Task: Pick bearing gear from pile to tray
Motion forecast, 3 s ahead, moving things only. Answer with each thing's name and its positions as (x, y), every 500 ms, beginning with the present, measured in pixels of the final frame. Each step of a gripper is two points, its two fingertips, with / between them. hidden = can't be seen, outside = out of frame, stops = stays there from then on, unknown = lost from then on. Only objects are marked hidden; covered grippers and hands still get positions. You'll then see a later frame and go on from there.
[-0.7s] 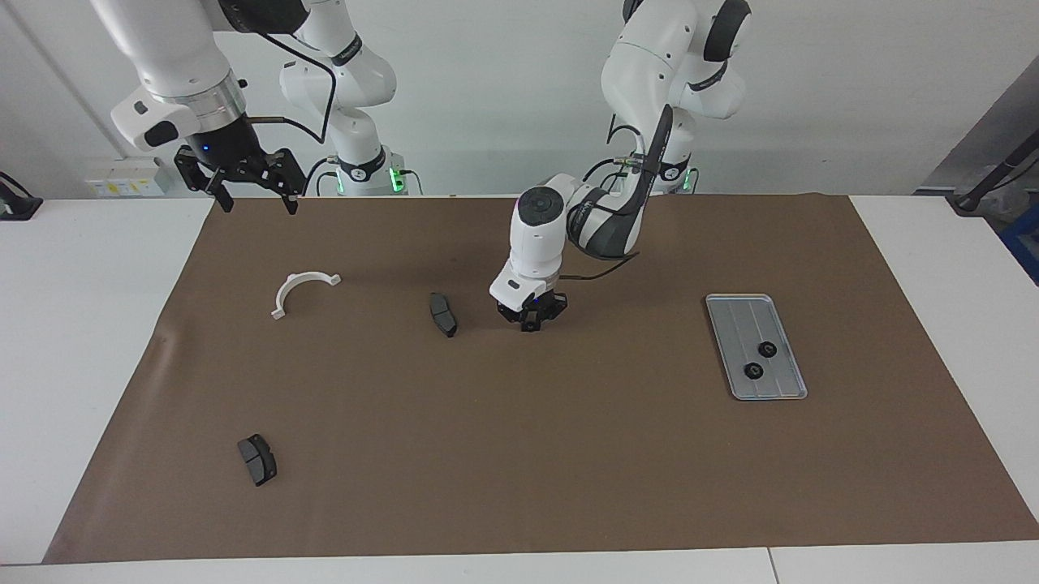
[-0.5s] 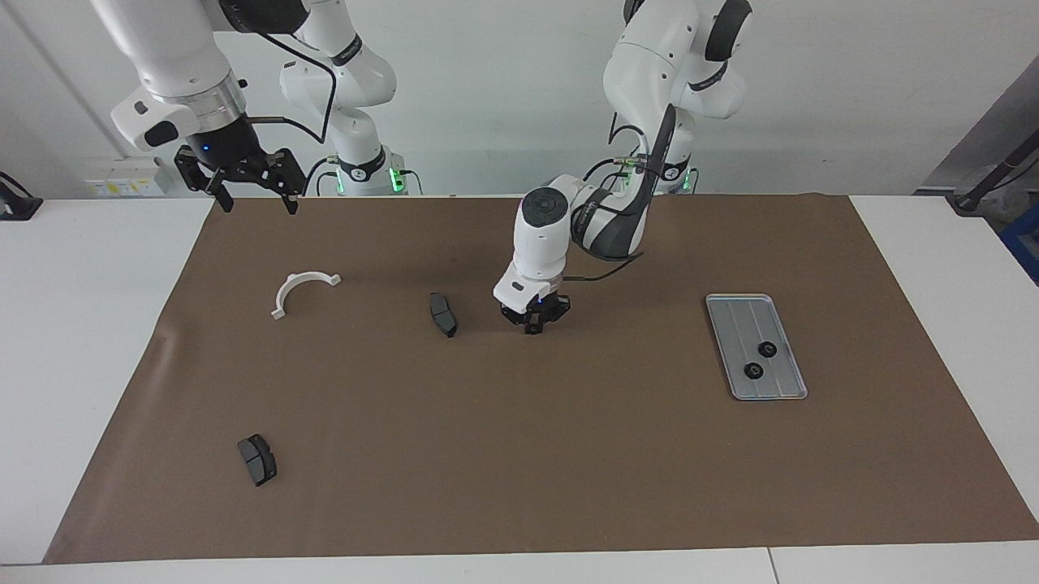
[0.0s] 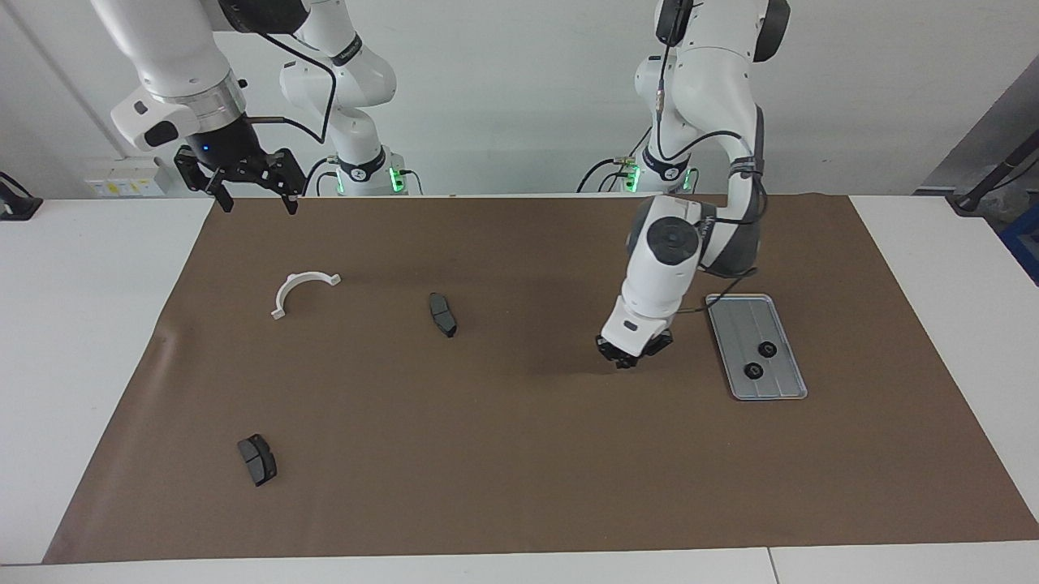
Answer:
small black bearing gear: (623, 365) (710, 352) (748, 338) stops
robot's left gripper: (667, 365)/(678, 364) (745, 343)/(756, 344) (745, 330)/(756, 332) (738, 323)/(769, 329) (762, 295)/(798, 302) (769, 229)/(820, 237) (764, 185)/(823, 191)

